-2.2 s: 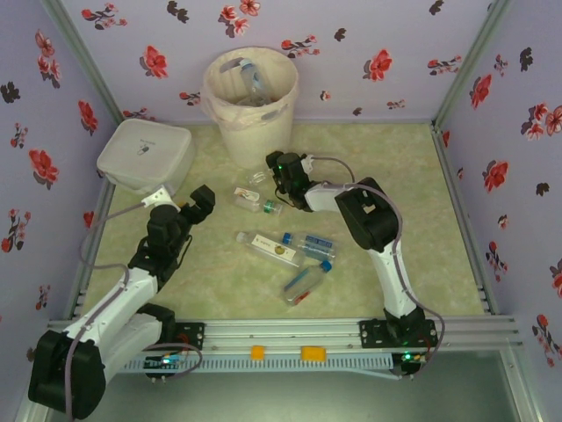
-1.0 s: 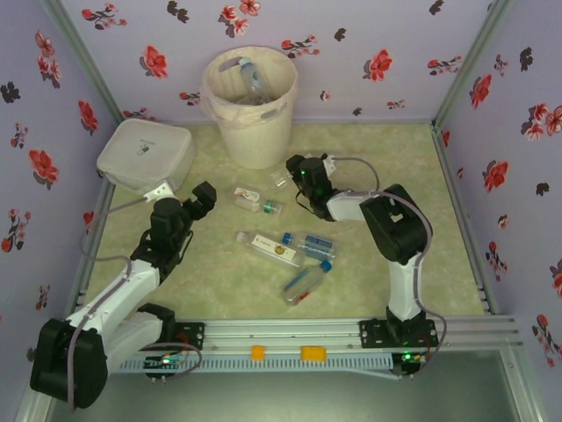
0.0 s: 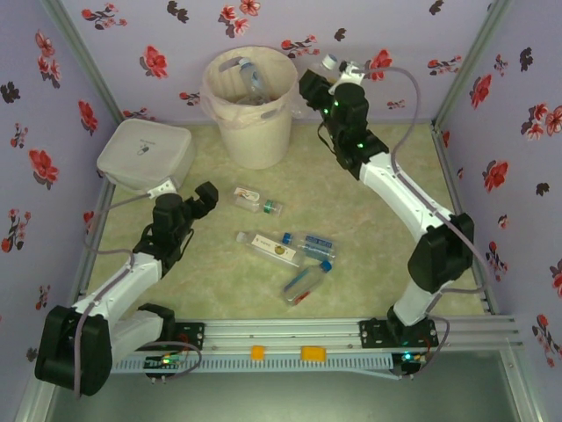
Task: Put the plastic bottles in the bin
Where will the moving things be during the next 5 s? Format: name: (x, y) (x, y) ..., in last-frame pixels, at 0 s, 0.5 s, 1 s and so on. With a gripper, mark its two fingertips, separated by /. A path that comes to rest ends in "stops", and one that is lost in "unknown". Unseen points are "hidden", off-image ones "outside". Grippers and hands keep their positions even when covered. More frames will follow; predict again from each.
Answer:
clear unlabeled bottle: (312, 85) (296, 87) (280, 88) (267, 95) (264, 99) stops
small bottle with green neck band: (256, 201) (256, 201) (256, 201) (256, 201) (256, 201) (256, 202) (255, 203) (254, 204) (229, 188) (212, 168) (224, 133)
robot's left gripper: (187, 200)/(209, 185) (193, 203)/(215, 189) (194, 205)/(216, 191) (196, 207)/(218, 193) (206, 203)/(228, 189) (229, 206)/(250, 189) (237, 207)/(257, 185) (237, 209)/(253, 191) (224, 201)/(234, 188) (190, 160)/(201, 147) (195, 65)/(209, 57)
robot's right gripper: (310, 73)/(326, 80) (281, 54)/(297, 59) (270, 68)/(287, 72) (265, 59)/(296, 64) (284, 86)/(318, 87) (304, 158)/(335, 157) (327, 189)/(358, 191) (332, 187)/(362, 191) (330, 184)/(361, 189) (322, 184)/(351, 190) (320, 183)/(347, 191)

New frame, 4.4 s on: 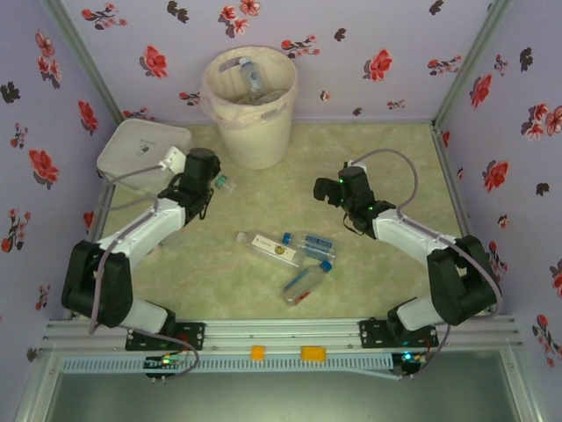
small bottle with green neck band: (210, 175) (222, 140) (234, 105) (245, 86) (253, 91) stops
blue-capped bottle with blue label: (312, 245) (312, 245) (312, 245) (312, 245) (312, 245) (312, 246) (312, 246) (313, 242) (316, 235) (321, 228) (323, 220)
tall white-capped bottle with white label: (271, 249) (271, 249) (271, 249) (271, 249) (271, 249) (271, 249) (272, 247) (272, 241) (269, 239) (264, 239) (264, 239)
robot's left gripper: (196, 170)/(206, 157) (190, 81)/(203, 71) (226, 60)/(239, 53) (226, 74)/(249, 61) (213, 81)/(238, 71) (230, 162)/(253, 156) (237, 181)/(256, 172) (246, 180)/(264, 170) (253, 181)/(269, 171) (252, 183)/(269, 173) (256, 190)/(275, 180)
robot's right gripper: (323, 184)/(351, 190) (320, 183)/(348, 190) (318, 185)/(346, 192) (319, 186)/(346, 193) (318, 196)/(347, 199) (304, 227)/(330, 221) (307, 252)/(336, 241) (309, 245)/(336, 235) (308, 236)/(334, 227) (313, 226)/(338, 220) (315, 226)/(332, 223)

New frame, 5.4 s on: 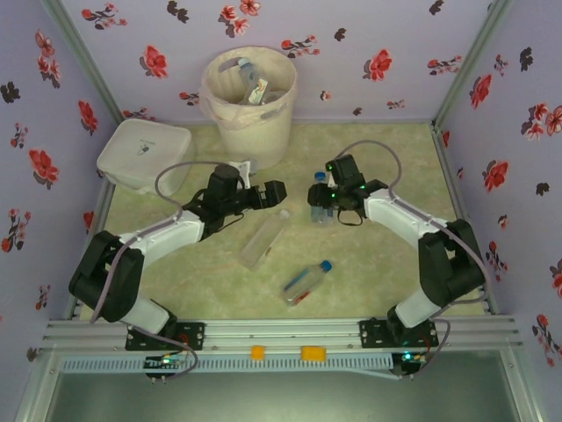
blue-capped bottle with blue label: (321, 200) (311, 177) (312, 179) (313, 177) (307, 166) (294, 138) (278, 98) (263, 63) (264, 73) (266, 76) (266, 79)
robot's left gripper: (264, 193)/(286, 188) (284, 188)/(305, 190) (297, 188)/(316, 189) (301, 191)/(319, 191) (306, 192)/(317, 192) (290, 183)/(301, 183) (270, 114)/(284, 119) (251, 75)/(268, 80) (253, 87)/(269, 90) (249, 87)/(275, 90) (258, 77)/(283, 78)
robot's right gripper: (312, 197)/(326, 199) (302, 170)/(311, 176) (306, 170)/(315, 177) (307, 170)/(315, 177) (305, 170)/(316, 179) (320, 149)/(343, 162) (339, 161)/(365, 173) (333, 176)/(354, 190) (334, 177)/(355, 191) (331, 182)/(354, 195) (331, 183)/(355, 195)

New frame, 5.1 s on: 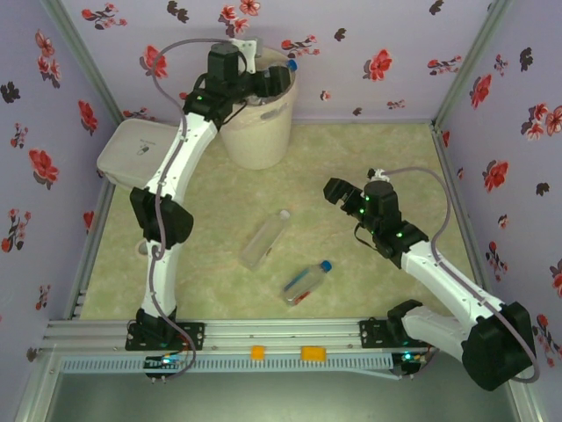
blue-capped bottle with blue label: (266, 79) (265, 81) (254, 91) (246, 97) stops
blue-capped bottle with red and blue label: (306, 283) (306, 283) (306, 283) (306, 283) (306, 283) (305, 283) (301, 280) (301, 276) (306, 251) (318, 159) (307, 73)
robot's left gripper: (262, 73)/(286, 73) (263, 63)/(282, 57) (242, 77)/(266, 73) (228, 85)/(258, 83) (238, 149)/(266, 154) (229, 194)/(255, 192) (229, 193)/(255, 191) (223, 191)/(249, 187) (204, 191)/(230, 182) (191, 195)/(216, 183) (202, 198)/(225, 187)
robot's right gripper: (331, 183)/(355, 196) (338, 184)/(363, 197) (339, 188)/(366, 200) (329, 197)/(358, 208) (309, 243)/(338, 254) (297, 272)/(325, 286) (292, 273)/(313, 282) (292, 272)/(312, 280) (296, 253)/(310, 257) (313, 147)/(327, 151) (299, 70)/(312, 71)

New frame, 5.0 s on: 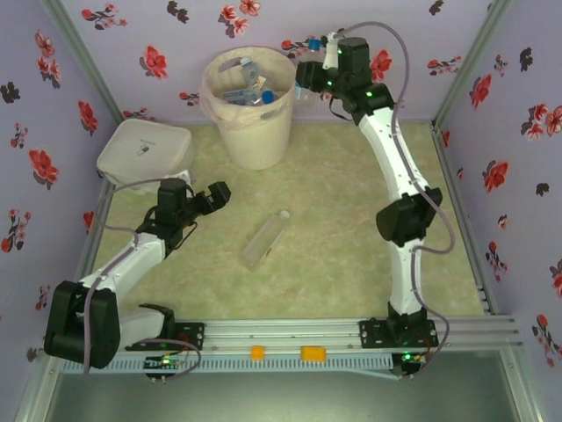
blue-capped bottle with red and blue label: (307, 73) (299, 56) (290, 56) (281, 61) (242, 59) (240, 91) stops
tall white-capped bottle with white label: (264, 240) (264, 240) (264, 240) (264, 240) (264, 240) (264, 240) (264, 240) (264, 240) (264, 240) (282, 207) (309, 130)
robot's left gripper: (202, 198)/(225, 187) (205, 208)/(228, 197) (209, 211)/(232, 200) (211, 212)/(234, 201) (211, 210)/(234, 199) (215, 205)/(239, 196) (240, 206)/(267, 208) (255, 234)/(281, 247) (254, 241)/(274, 253) (264, 230)/(276, 238) (297, 134)/(310, 145)
robot's right gripper: (299, 71)/(313, 71) (291, 55)/(303, 55) (283, 54)/(294, 53) (267, 68)/(292, 64) (264, 63)/(290, 61) (275, 79)/(302, 78) (312, 134)/(343, 136) (337, 209)/(364, 219) (339, 214)/(364, 228) (339, 211)/(364, 225) (336, 189)/(361, 202)

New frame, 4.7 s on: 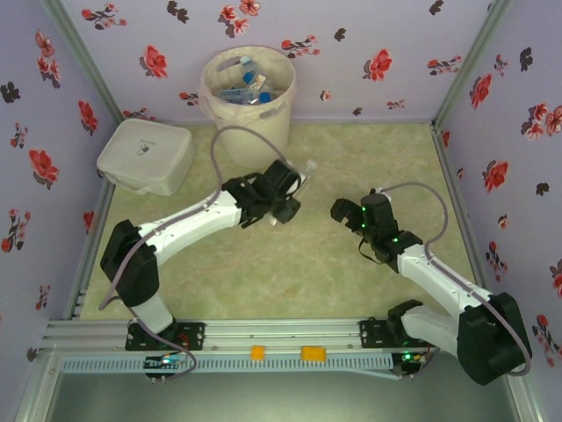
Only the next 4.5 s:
tall white-capped bottle with white label: (289, 193) (312, 102) (290, 70) (256, 56) (254, 63) (242, 63) stops
robot's left gripper: (280, 197)/(292, 206) (300, 102)/(313, 115) (271, 62)/(281, 77) (241, 56)/(250, 69) (231, 42)/(253, 70) (224, 44)/(250, 70) (190, 86)/(228, 97) (168, 177)/(201, 175) (157, 190)/(189, 186) (143, 202)/(174, 195)
robot's right gripper: (339, 206)/(364, 219) (332, 183)/(357, 196) (331, 184)/(355, 197) (327, 183)/(352, 194) (320, 183)/(345, 193) (319, 184)/(344, 195) (361, 174)/(390, 183) (381, 187)/(410, 193) (384, 195)/(414, 203) (387, 192)/(416, 202)

